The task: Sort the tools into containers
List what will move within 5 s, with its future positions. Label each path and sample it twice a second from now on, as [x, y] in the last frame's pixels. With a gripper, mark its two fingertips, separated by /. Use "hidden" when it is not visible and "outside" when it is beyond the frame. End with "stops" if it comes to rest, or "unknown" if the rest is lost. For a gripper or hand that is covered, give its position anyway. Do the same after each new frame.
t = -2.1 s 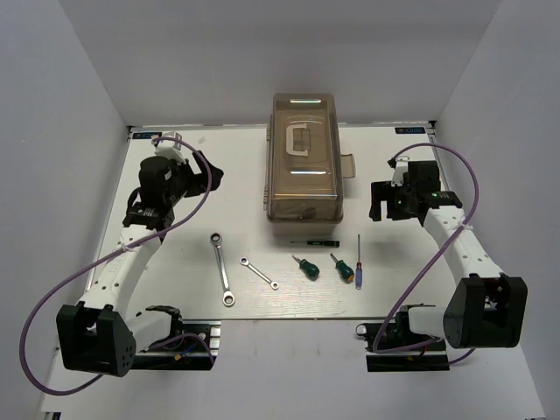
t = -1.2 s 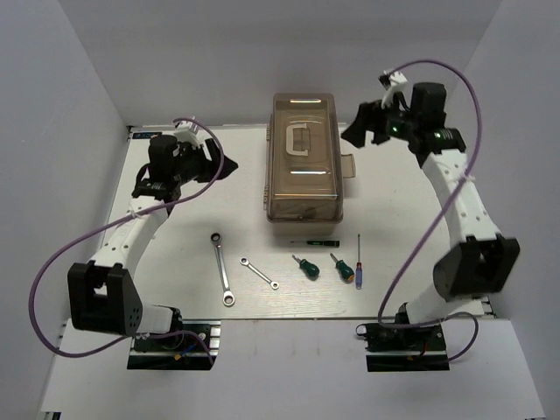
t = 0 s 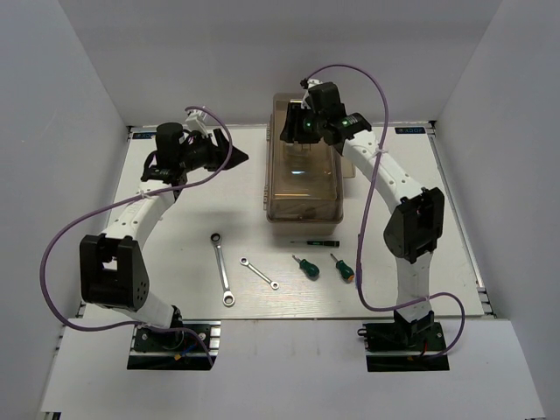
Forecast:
robot's left gripper: [236, 157]/[248, 156] [237, 150]/[249, 150] [240, 141]/[252, 142] [257, 134]/[267, 135] [271, 134]/[280, 134] [277, 129]/[287, 126] [279, 125]/[289, 121] [280, 126]/[290, 121] [285, 127]/[294, 123] stops

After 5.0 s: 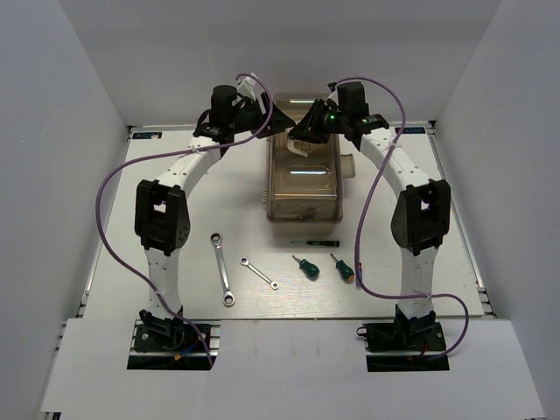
tan cantilever toolbox: [304, 160] [304, 160] [304, 160] [304, 160] [304, 160] [304, 160] [304, 160] [299, 156] [290, 153] [281, 155] [275, 162]
robot's left gripper: [285, 129]/[295, 124] [289, 132]/[299, 126] [291, 131]/[300, 125] [294, 136]/[304, 130] [299, 140]/[301, 139] [299, 140]/[302, 138] [300, 137]/[302, 136] [268, 121]/[270, 120] [227, 136]/[229, 135] [198, 148]/[212, 138] [182, 160]/[188, 156]
robot's right gripper: [290, 133]/[293, 136] [290, 132]/[294, 135] [292, 130]/[301, 137] [307, 129]/[317, 137] [351, 134]/[365, 142] [344, 159]/[359, 167] [349, 167]/[350, 167] [354, 164]/[354, 165] [360, 160]/[362, 162] [363, 152]/[375, 163] [380, 168]/[385, 169]

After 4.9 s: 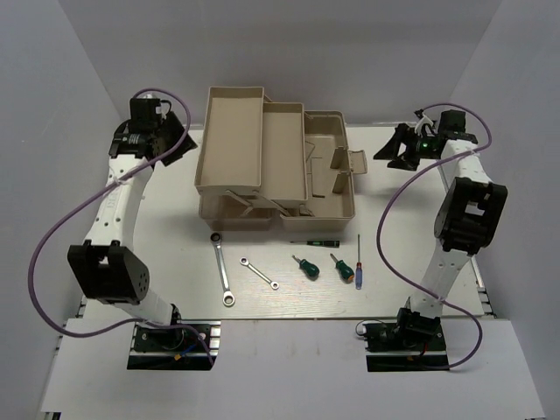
tan cantilever toolbox: [275, 162] [275, 163] [259, 181] [257, 183] [264, 176] [270, 161] stops
large silver wrench: [222, 270] [222, 270] [233, 293] [235, 300] stops
robot's left gripper: [181, 154]/[194, 145] [196, 188]/[205, 185] [203, 229]/[222, 225] [198, 224]/[216, 217] [202, 201]/[202, 201] [203, 175]/[203, 175] [202, 171]/[202, 171] [200, 171]/[200, 171] [196, 169]/[196, 169] [186, 161]/[204, 161] [183, 131]/[201, 130]
robot's right gripper: [375, 158]/[387, 165] [362, 232]/[370, 229] [355, 251]/[370, 247] [350, 251]/[365, 248] [352, 244]/[367, 242] [354, 239]/[370, 237] [356, 238]/[372, 236] [354, 237]/[370, 236] [354, 237]/[370, 236] [353, 239]/[369, 237] [354, 248]/[370, 245]

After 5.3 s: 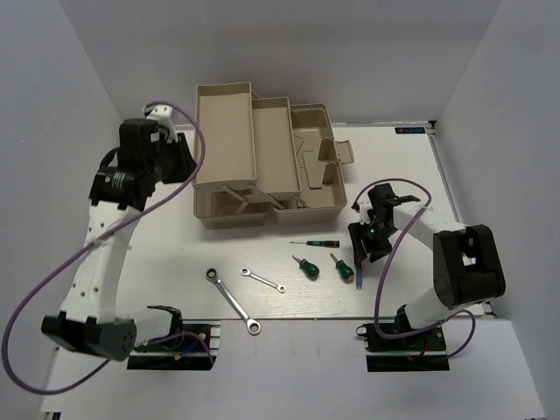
blue-handled screwdriver: [359, 263] [365, 261] [363, 237] [357, 205] [327, 174] [320, 180] stops
thin black-green precision screwdriver: [316, 243] [316, 243] [316, 243] [316, 243] [316, 243] [316, 243] [316, 243] [316, 243] [316, 243] [319, 250] [329, 222]
robot's left gripper: [187, 167]/[197, 166] [195, 236]/[212, 233] [208, 257]/[226, 253] [235, 262]/[253, 263] [278, 248]/[286, 252] [280, 240]/[299, 249] [264, 249]/[278, 251] [256, 258]/[272, 259] [256, 257]/[272, 258] [271, 248]/[289, 251] [287, 237]/[303, 239]
robot's right gripper: [356, 263]/[370, 260] [364, 261]/[366, 261] [369, 243]/[371, 243] [357, 207]/[359, 206] [324, 174]/[325, 174] [316, 172]/[323, 168] [340, 258]/[342, 245] [335, 247]/[337, 233] [331, 250]/[333, 238] [330, 247]/[330, 244] [341, 235]/[342, 231]

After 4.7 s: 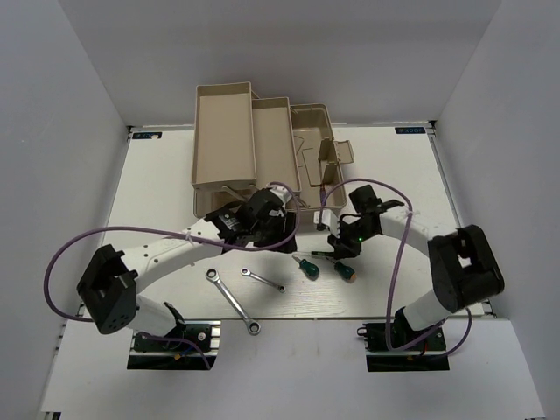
thin black-green precision screwdriver: [320, 254] [334, 205] [320, 171] [313, 192] stops
stubby green screwdriver: [307, 267] [307, 267] [307, 267] [307, 267] hidden hidden hidden hidden [279, 152] stops
stubby green screwdriver with orange cap: [342, 270] [342, 270] [342, 270] [342, 270] [342, 270] [342, 270] [342, 270] [342, 270] [342, 270] [342, 270] [338, 247]
robot's left gripper: [278, 244]/[296, 248] [289, 236]/[304, 236] [291, 245]/[311, 241] [304, 261]/[324, 255] [297, 274]/[315, 268] [297, 272]/[309, 269] [320, 258]/[332, 260] [295, 158]/[307, 157] [272, 155]/[286, 155] [265, 139]/[286, 139] [204, 226]/[218, 222]
robot's right gripper: [335, 256]/[335, 253] [347, 219]/[348, 215] [325, 172]/[330, 171] [331, 179]/[351, 175] [348, 214]/[367, 210] [355, 238]/[368, 230] [363, 273]/[370, 265] [361, 281]/[371, 268] [352, 277]/[364, 263] [342, 278]/[352, 264] [343, 270]/[347, 262]

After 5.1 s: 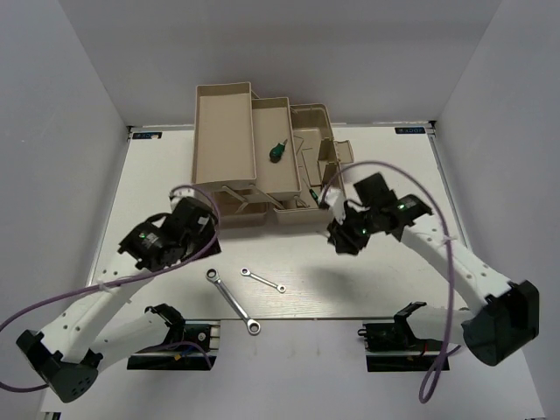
large silver wrench: [233, 302] [233, 302] [233, 302] [233, 303] [236, 307] [240, 276] [239, 218] [230, 141] [225, 127] [236, 144] [236, 144]
stubby green screwdriver with orange cap: [337, 241] [298, 166] [277, 174] stops
robot's left gripper: [201, 251]/[218, 246] [206, 282]/[226, 273] [214, 288]/[231, 278] [217, 295]/[230, 288] [228, 293]/[232, 291] [238, 259]/[242, 258] [240, 194]/[245, 193] [223, 118]/[227, 116] [221, 111]/[224, 109] [221, 123]/[239, 115] [165, 171]/[178, 166]
robot's right gripper: [337, 250]/[341, 241] [283, 159]/[290, 153] [275, 170]/[293, 159] [308, 193]/[326, 181] [314, 204]/[324, 197] [317, 216]/[326, 205] [325, 212]/[325, 212] [322, 240]/[322, 239] [320, 246]/[322, 242] [305, 258]/[308, 237] [267, 274]/[267, 268]

